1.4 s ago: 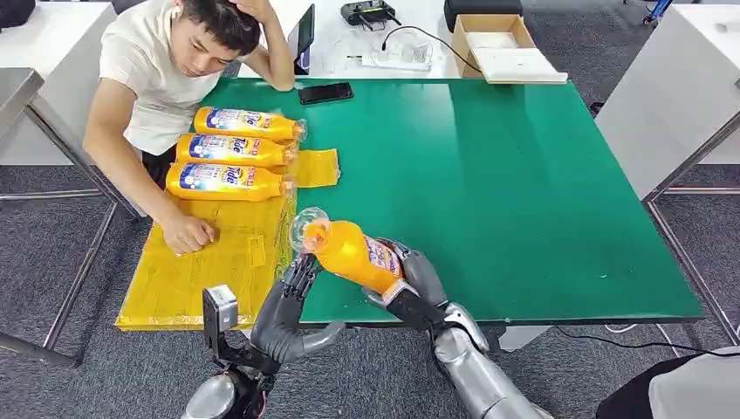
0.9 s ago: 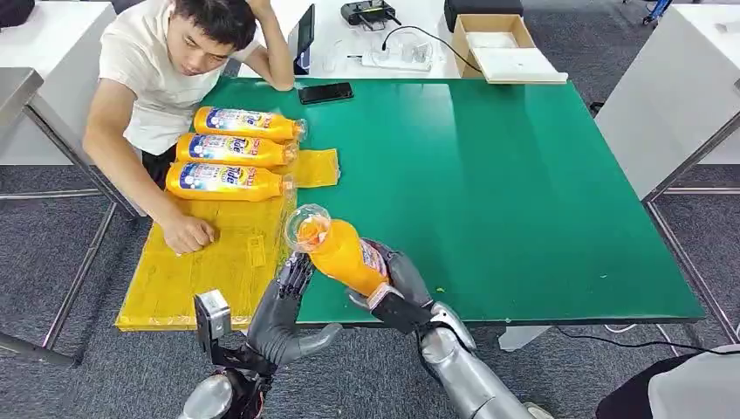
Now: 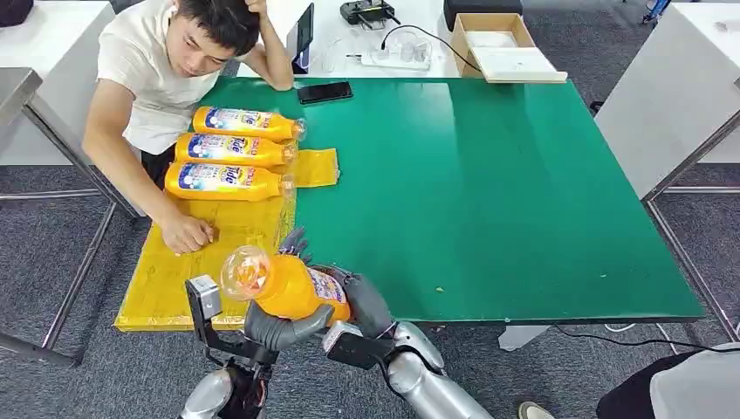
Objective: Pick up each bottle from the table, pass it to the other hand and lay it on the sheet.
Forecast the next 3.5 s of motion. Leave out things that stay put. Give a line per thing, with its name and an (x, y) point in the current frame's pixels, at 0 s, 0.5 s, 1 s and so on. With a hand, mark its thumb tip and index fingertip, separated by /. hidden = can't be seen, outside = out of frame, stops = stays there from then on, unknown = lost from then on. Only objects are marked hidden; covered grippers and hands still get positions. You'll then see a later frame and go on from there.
orange detergent bottle: (294, 287) (283, 282) (272, 274) (235, 250) (225, 244) (235, 249) stops
left robot hand: (332, 309)/(306, 240) (316, 299)/(295, 255) (304, 280)/(284, 249) (258, 267)/(228, 227) (248, 261)/(226, 220) (261, 259)/(259, 221) (263, 274)/(257, 217) (265, 282)/(256, 215)
right robot hand: (317, 319)/(310, 267) (296, 338)/(301, 253) (308, 353)/(302, 271) (342, 338)/(358, 249) (360, 329)/(380, 238) (368, 323)/(379, 235) (366, 324)/(372, 239) (364, 324)/(368, 242)
human hand on the left: (214, 230)/(208, 240) (203, 223)/(197, 234) (146, 208)/(138, 216) outside outside outside outside (209, 53)/(216, 60)
bystander's hand: outside outside outside (733, 220)/(702, 229) (735, 227)/(711, 237) (738, 240)/(727, 249) outside outside

